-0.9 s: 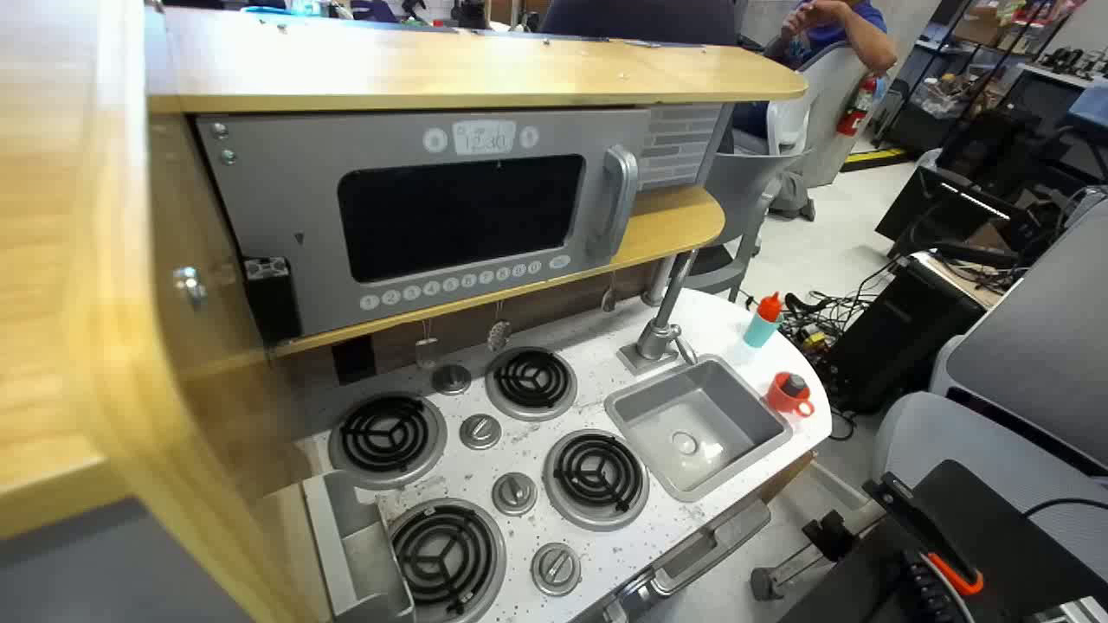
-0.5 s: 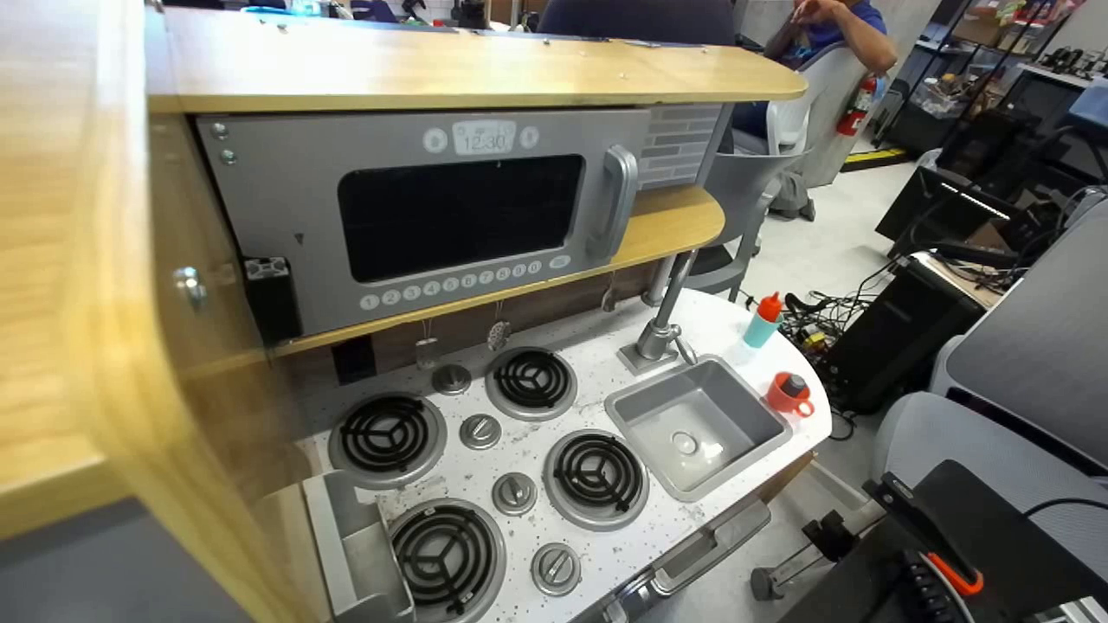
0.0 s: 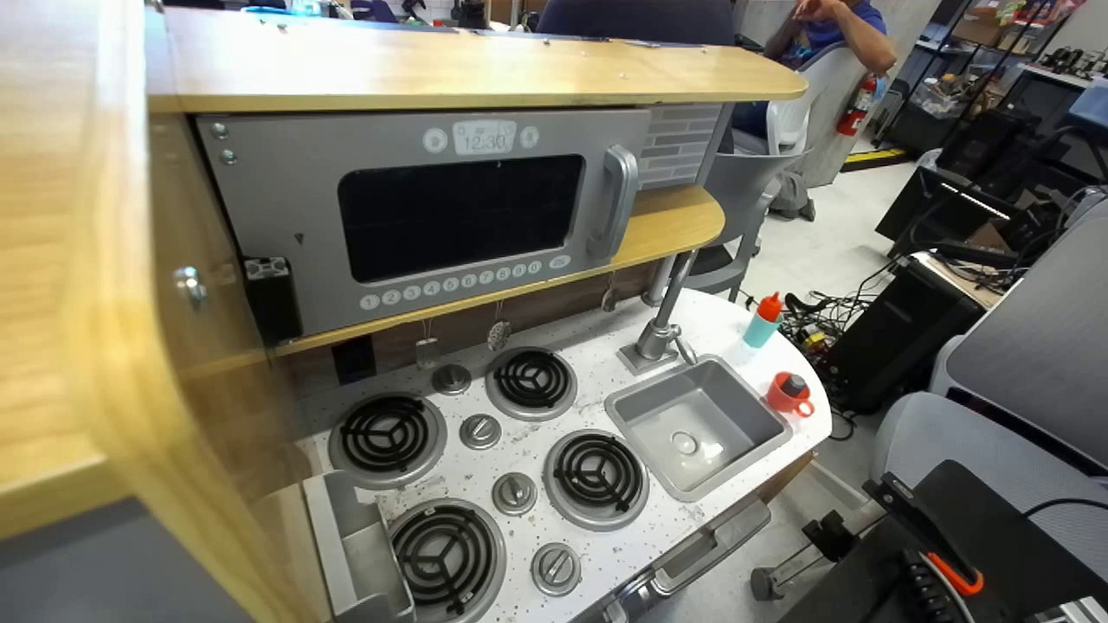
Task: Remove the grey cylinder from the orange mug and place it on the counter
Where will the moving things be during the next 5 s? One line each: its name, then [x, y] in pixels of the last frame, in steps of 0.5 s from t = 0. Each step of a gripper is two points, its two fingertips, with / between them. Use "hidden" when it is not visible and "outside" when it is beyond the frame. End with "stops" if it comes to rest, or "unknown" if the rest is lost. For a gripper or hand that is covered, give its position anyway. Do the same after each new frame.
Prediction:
gripper: outside outside outside outside/[1094, 201] [1020, 247]/[973, 265] [971, 273]/[924, 291] [942, 307]/[899, 326] [926, 328]/[886, 348] [902, 352]/[865, 372] [869, 373]/[835, 394] [844, 379]/[811, 400]

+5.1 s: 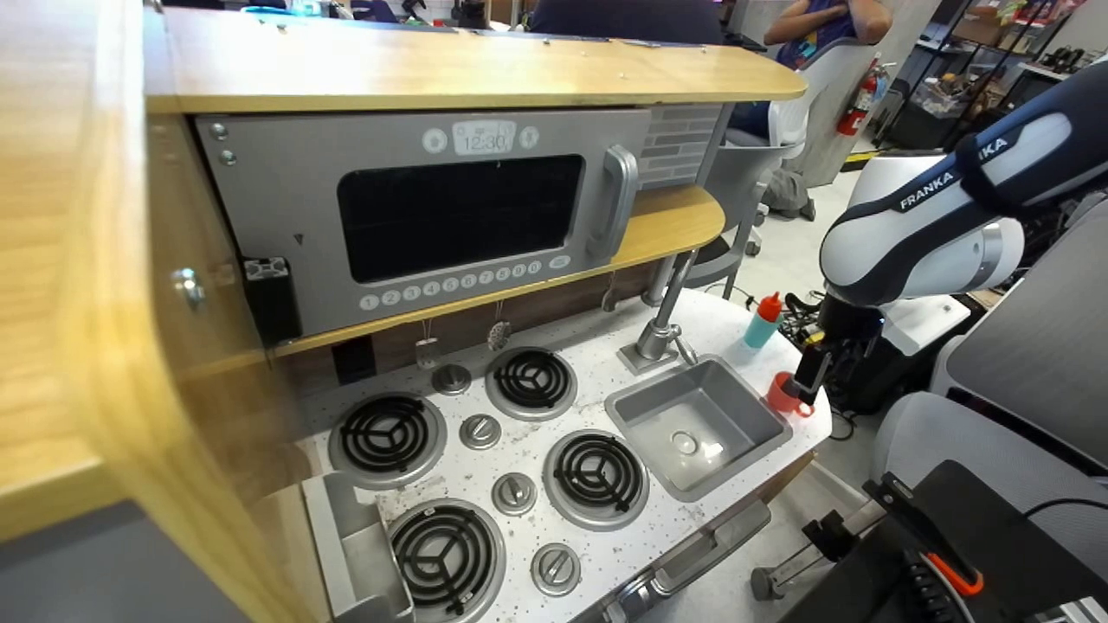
grey cylinder: [791, 388] [791, 388] [788, 386] [787, 378] [803, 362] [819, 335] [830, 330] [823, 345] [810, 363] stops
gripper: [841, 379]/[809, 401] [821, 376]/[793, 399] [804, 381]/[790, 394] [795, 378]/[786, 386] [817, 355]/[808, 362] [839, 318]/[826, 321] [848, 317]/[834, 319] [837, 339]/[823, 340] [824, 359]/[810, 359] [817, 366]/[803, 366] [824, 355]/[793, 357]

